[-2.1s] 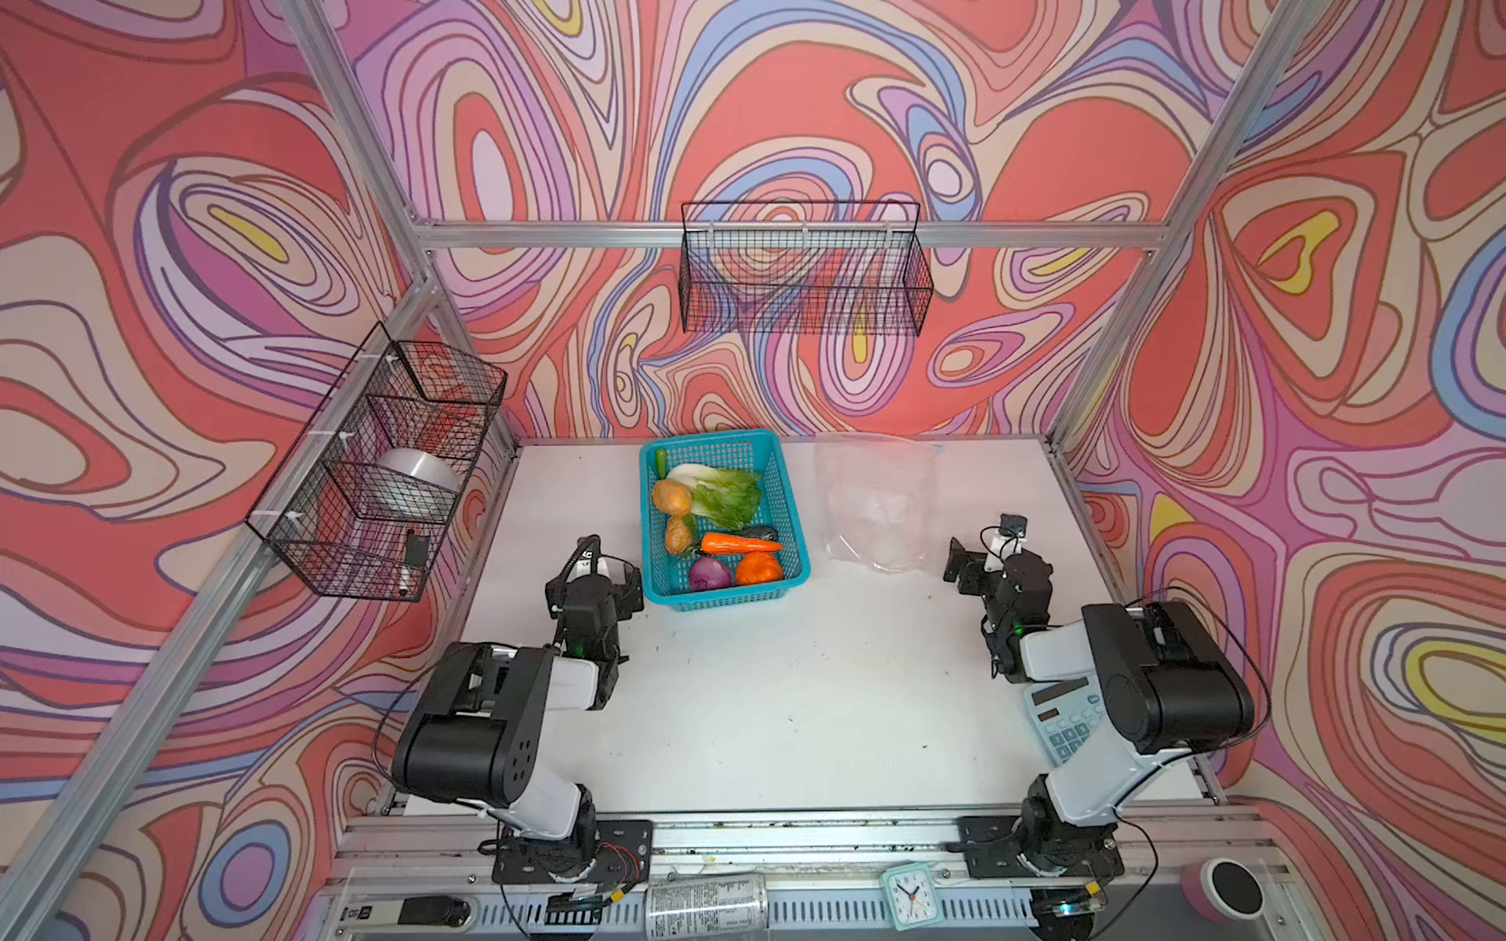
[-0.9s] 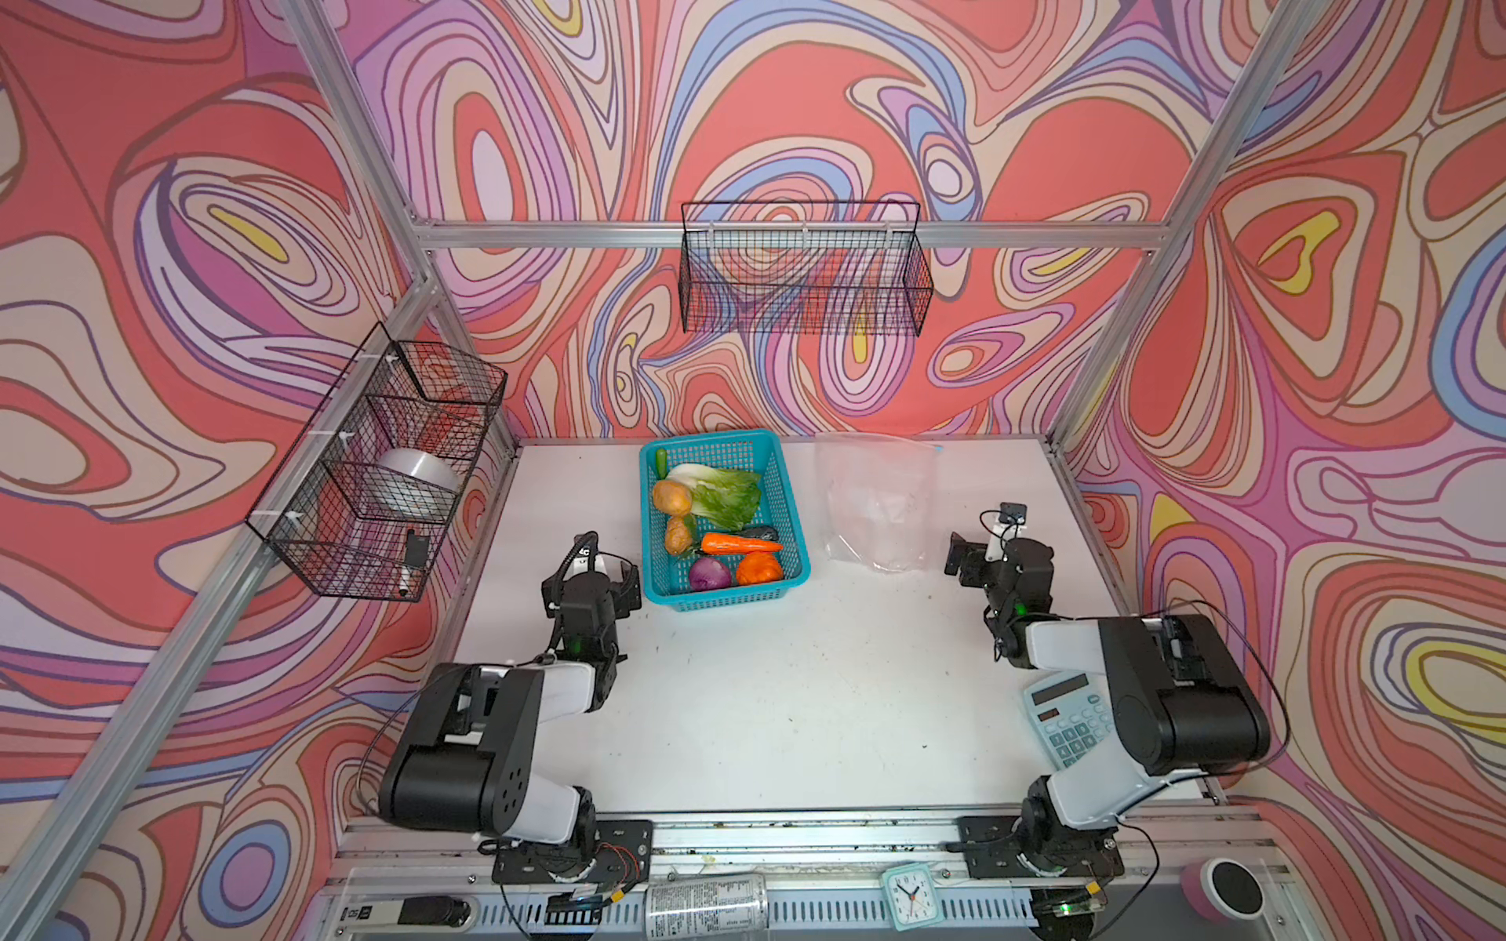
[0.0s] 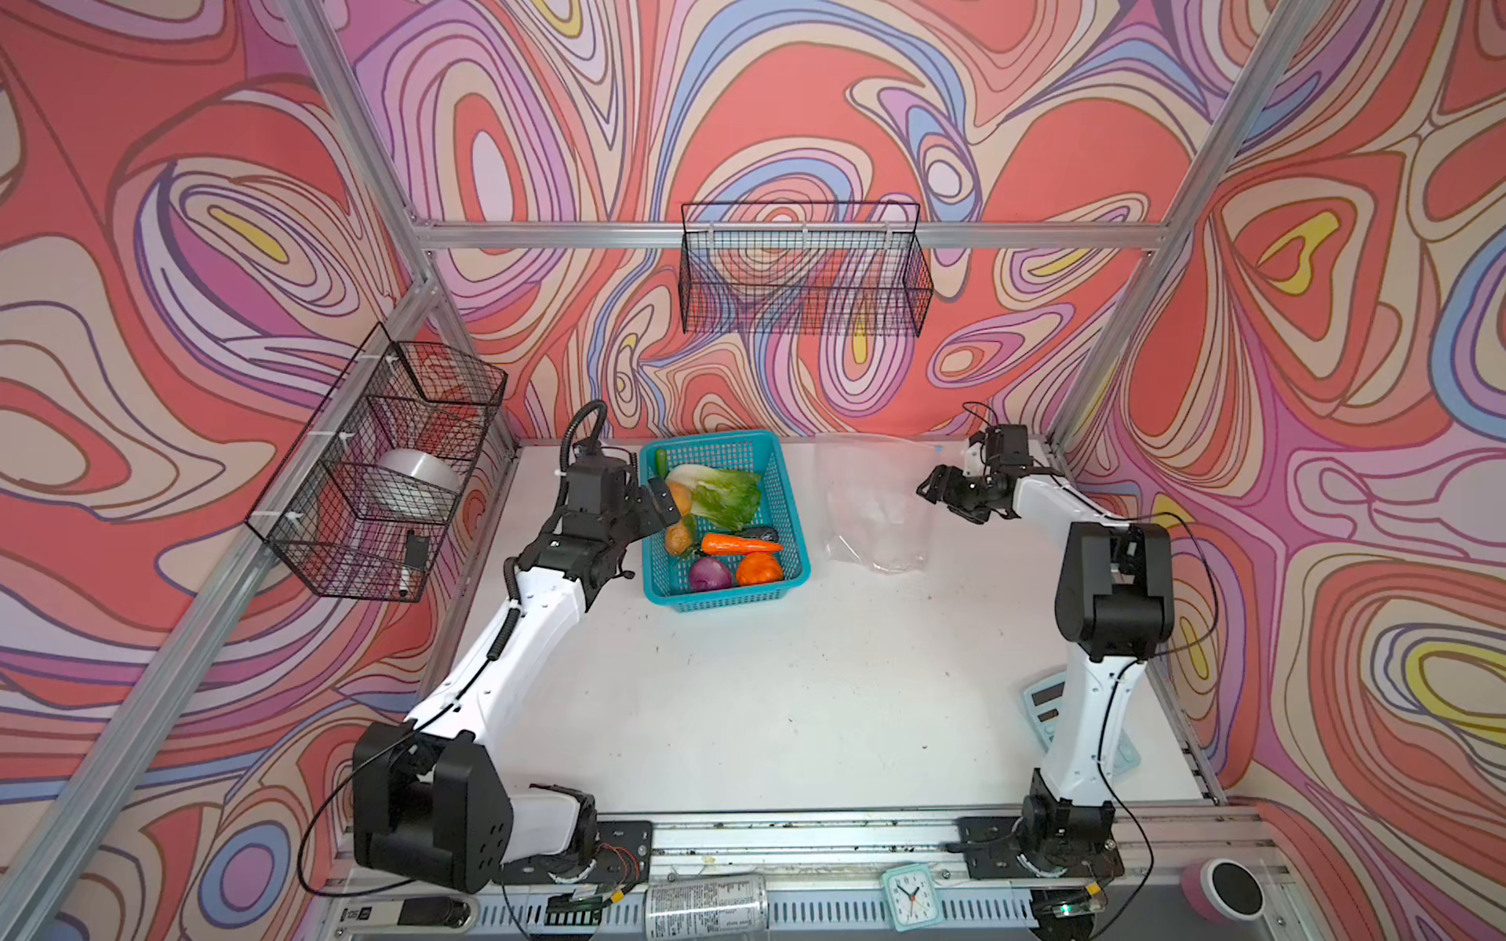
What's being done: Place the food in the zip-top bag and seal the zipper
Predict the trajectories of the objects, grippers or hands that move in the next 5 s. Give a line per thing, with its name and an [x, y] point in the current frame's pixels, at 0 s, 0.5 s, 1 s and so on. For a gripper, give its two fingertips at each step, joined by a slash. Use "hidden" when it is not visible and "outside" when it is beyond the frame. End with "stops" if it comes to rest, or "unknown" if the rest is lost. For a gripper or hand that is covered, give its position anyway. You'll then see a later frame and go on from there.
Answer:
clear zip-top bag: [880, 501] [882, 501] [908, 487] [865, 551] [853, 586] [851, 602] [850, 607] [850, 581] [850, 558] [863, 570] [878, 530]
robot's left gripper: [614, 513]/[669, 491] [705, 530]/[755, 516] [733, 518]/[784, 499] [723, 522]/[772, 498] [746, 504]/[784, 467] [812, 523]/[862, 511] [832, 512]/[833, 512] [827, 483]/[827, 483] [874, 527]/[875, 528] [875, 562]/[876, 562] [882, 573]/[883, 574]
robot's right gripper: [920, 490]/[949, 504] [929, 490]/[930, 490] [893, 474]/[894, 474] [825, 550]/[825, 549] [825, 582]/[826, 581] [819, 584]/[820, 583] [809, 591]/[832, 575] [862, 503]/[901, 498] [898, 448]/[927, 464] [900, 490]/[927, 510] [892, 507]/[903, 516]

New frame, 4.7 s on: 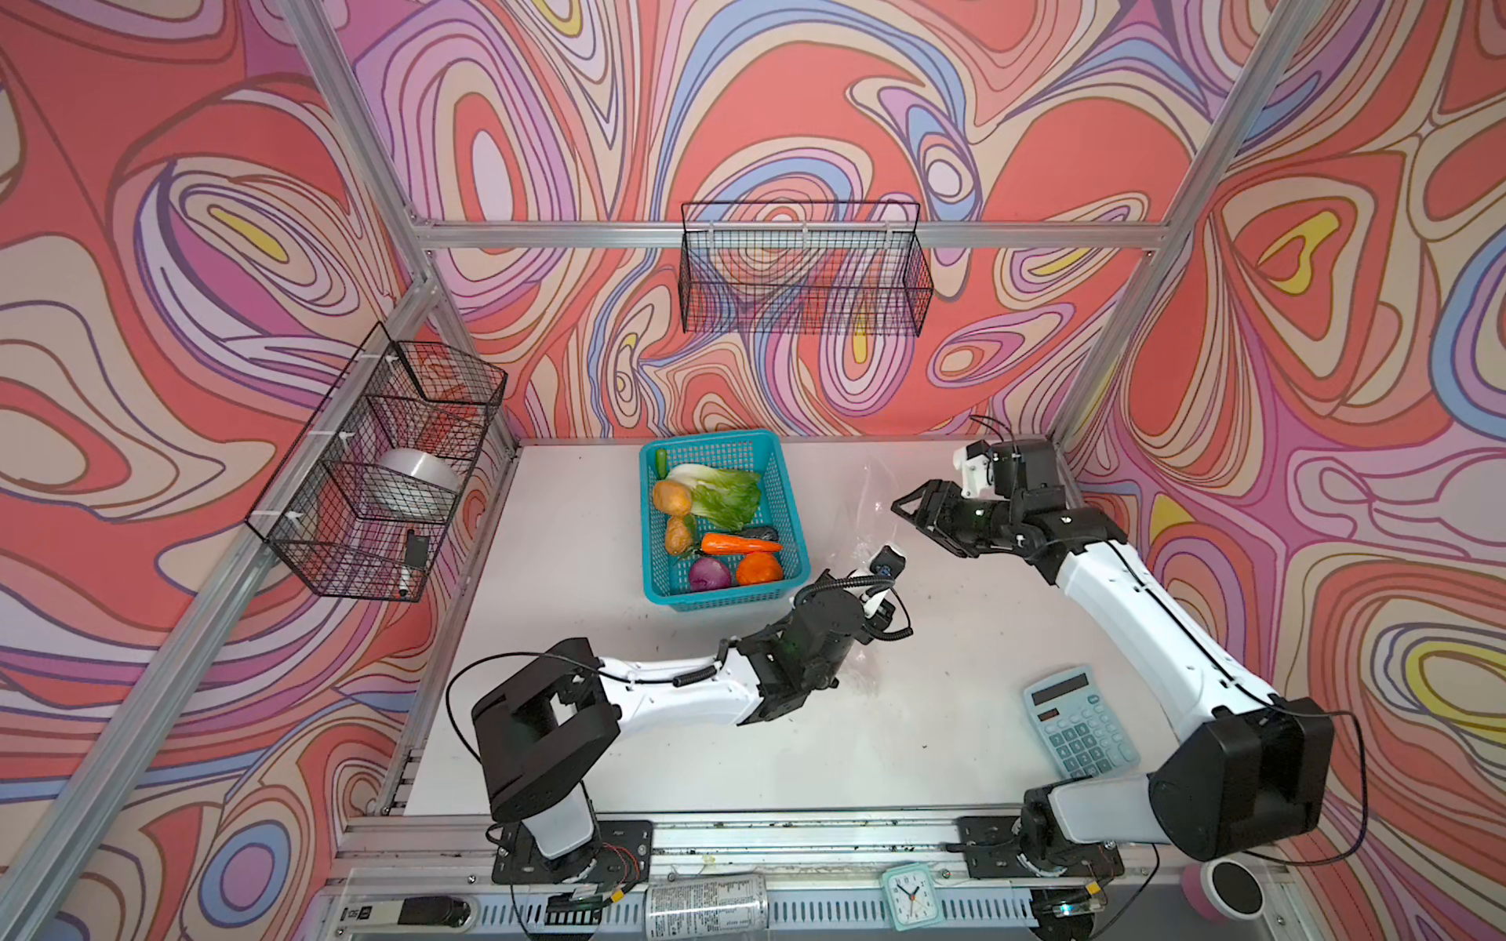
clear zip-top bag: [861, 569] [888, 505] [915, 440] [927, 501] [921, 518] [914, 524] [912, 524] [927, 521] [937, 520] stops
robot's left gripper: [877, 563]/[877, 563] [873, 560]/[895, 578] [831, 492]/[894, 518] [835, 511]/[886, 517] [843, 521]/[877, 520] [830, 519]/[831, 519] [805, 528]/[823, 527] [738, 492]/[795, 496] [652, 508]/[700, 486] [664, 519]/[688, 476] [669, 513]/[685, 470]
robot's right gripper: [895, 506]/[918, 524] [899, 511]/[900, 511] [952, 415]/[952, 415] [885, 494]/[886, 494] [879, 494]/[880, 494] [912, 500]/[913, 500] stops

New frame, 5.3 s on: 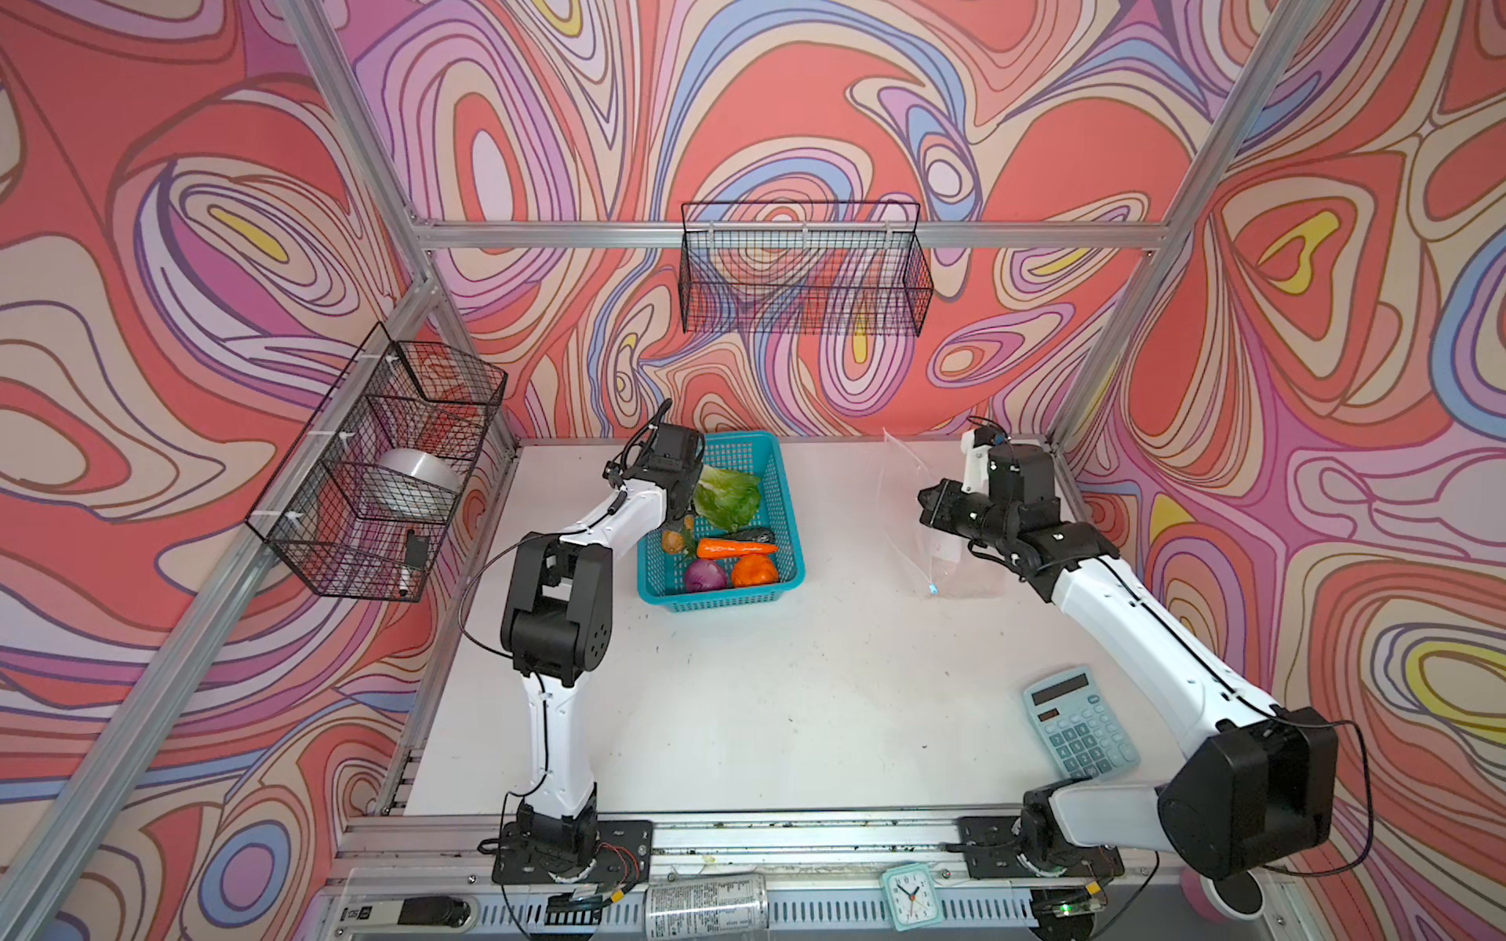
clear zip-top bag: [944, 522] [944, 522] [944, 522] [940, 523] [937, 524] [935, 528] [925, 533] [911, 532] stops
yellow potato: hidden hidden hidden hidden [856, 466] [876, 487] [861, 499] hidden [939, 579] stops
robot's left gripper: [669, 511]/[683, 472] [673, 511]/[679, 491] [669, 530]/[677, 510] [716, 502]/[726, 485] [832, 486]/[845, 477] [875, 505]/[890, 496] [848, 515]/[870, 508] [813, 535]/[849, 528] [808, 527]/[854, 520] [719, 519]/[762, 503] [723, 564]/[747, 534]
robot's right gripper: [921, 494]/[921, 495] [923, 495]/[924, 495] [923, 493]/[924, 493] [914, 494]/[915, 494] [902, 496]/[903, 496] [906, 493]/[907, 493] [894, 488]/[894, 489] [875, 492]/[875, 493] stops

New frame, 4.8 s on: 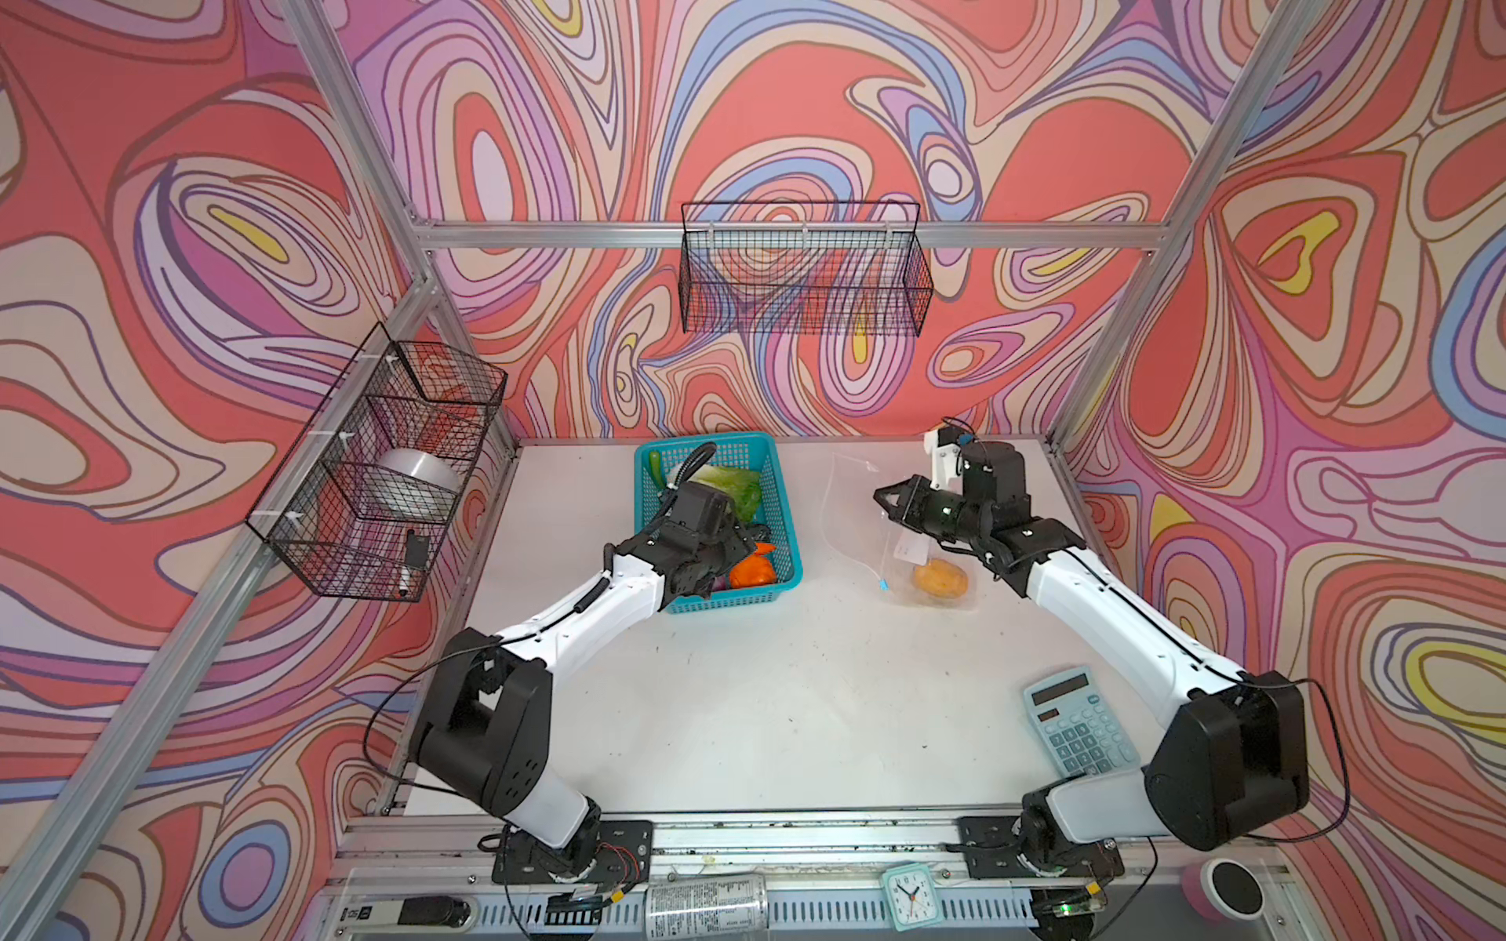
orange carrot with green top: [732, 548] [732, 548] [732, 548] [732, 548] [729, 550] [726, 530] [786, 448] [822, 465] [856, 480] [854, 531] [913, 555]
robot's left gripper: [713, 562]/[747, 536] [734, 562]/[750, 527] [727, 561]/[740, 531] [729, 551]/[738, 535] [728, 542]/[736, 529] [714, 515]/[725, 505] [801, 457]/[813, 454] [862, 495]/[876, 496] [852, 486]/[867, 487] [835, 511]/[869, 515] [822, 506]/[875, 511]

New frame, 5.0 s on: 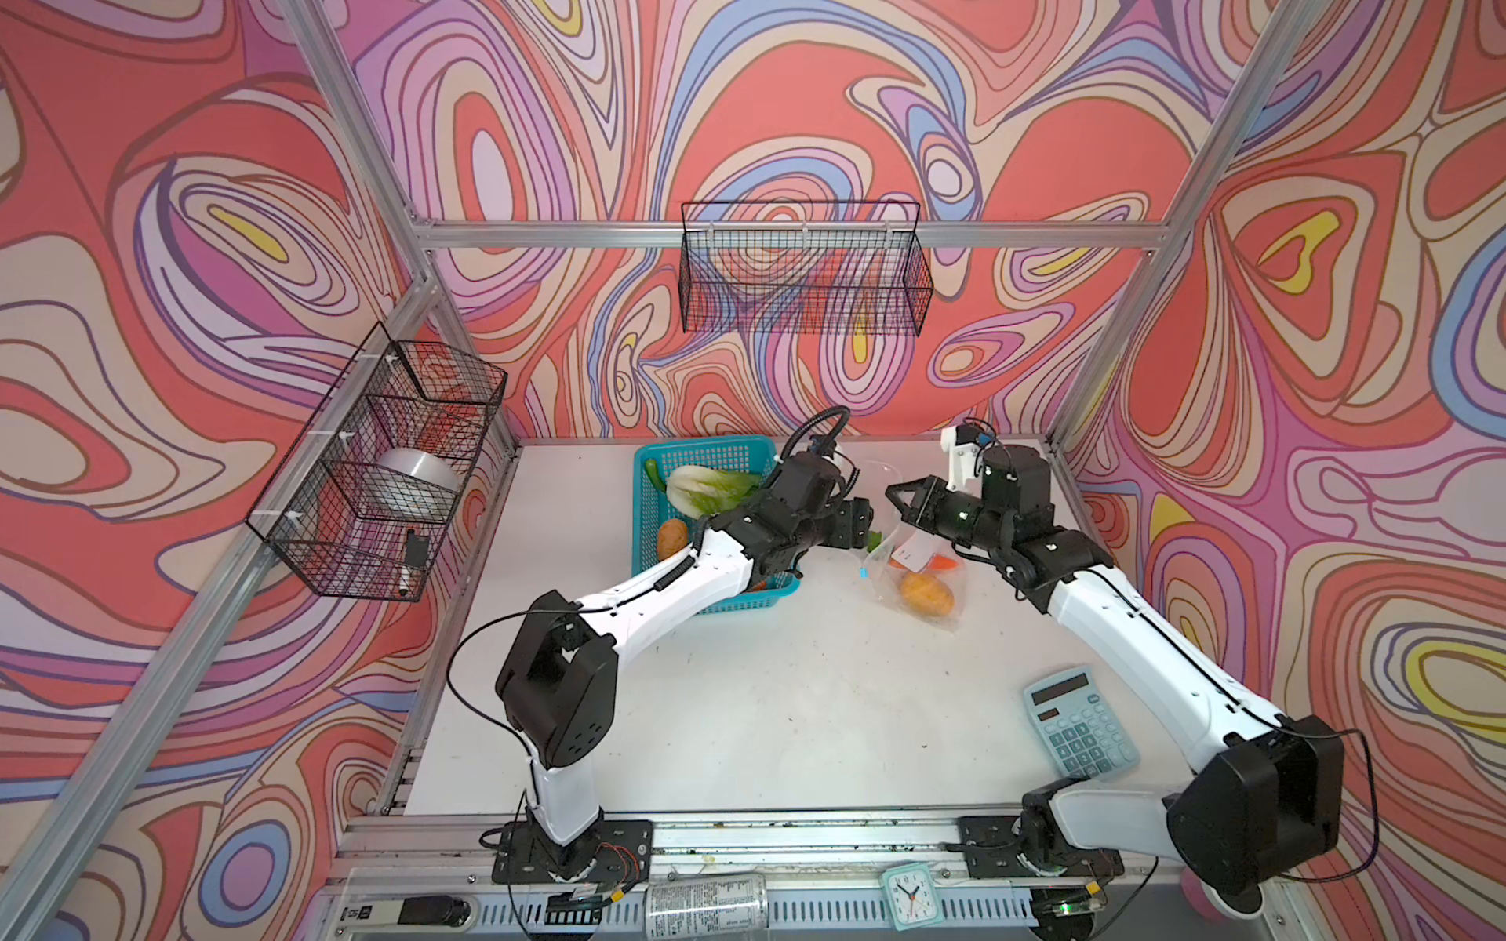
round orange tomato: hidden [741, 574] [741, 574] hidden hidden hidden [744, 560] hidden hidden [840, 489] [854, 494]
robot's left gripper: [826, 508]/[873, 513] [756, 470]/[819, 471] [709, 540]/[766, 537] [715, 580]/[769, 578] [721, 584]/[770, 582] [728, 582]/[765, 581] [722, 564]/[760, 561] [717, 546]/[757, 543] [719, 531]/[759, 527] [786, 493]/[823, 486] [833, 506]/[870, 499]

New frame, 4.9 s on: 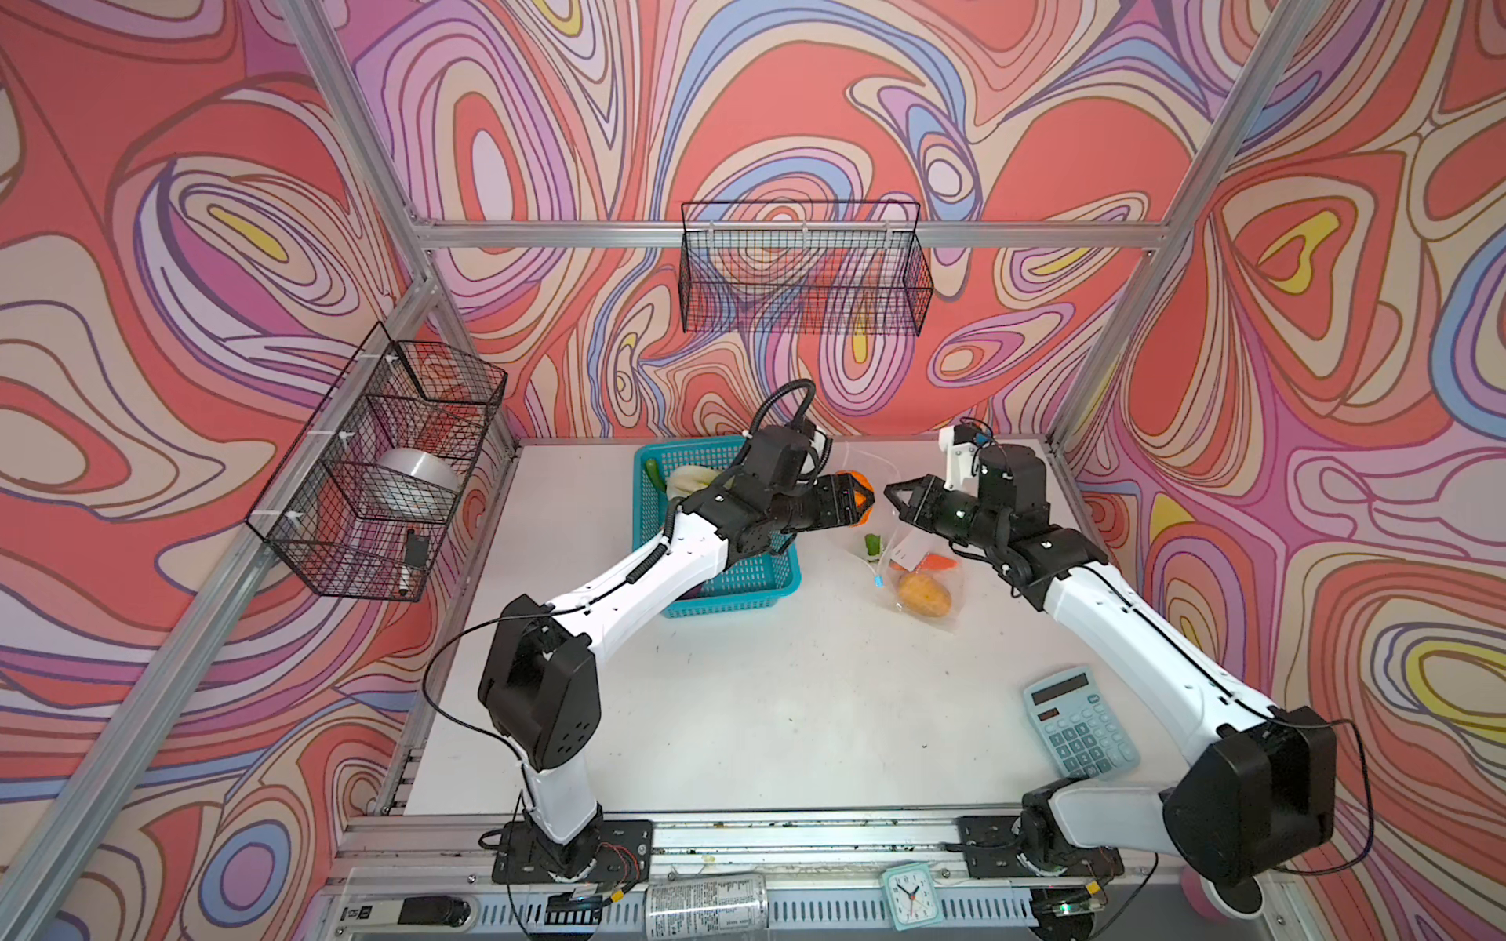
round orange tomato: [854, 494] hidden [845, 527] [881, 553] [897, 565] [912, 560] [925, 555] stops
robot's left gripper: [835, 505]/[871, 499] [821, 508]/[861, 505] [803, 523]/[857, 523] [803, 508]/[862, 506] [712, 501]/[771, 490] [667, 552]/[725, 544] [662, 569]/[718, 568] [663, 582]/[717, 583] [671, 588]/[716, 589] [674, 582]/[713, 583] [680, 541]/[722, 537]

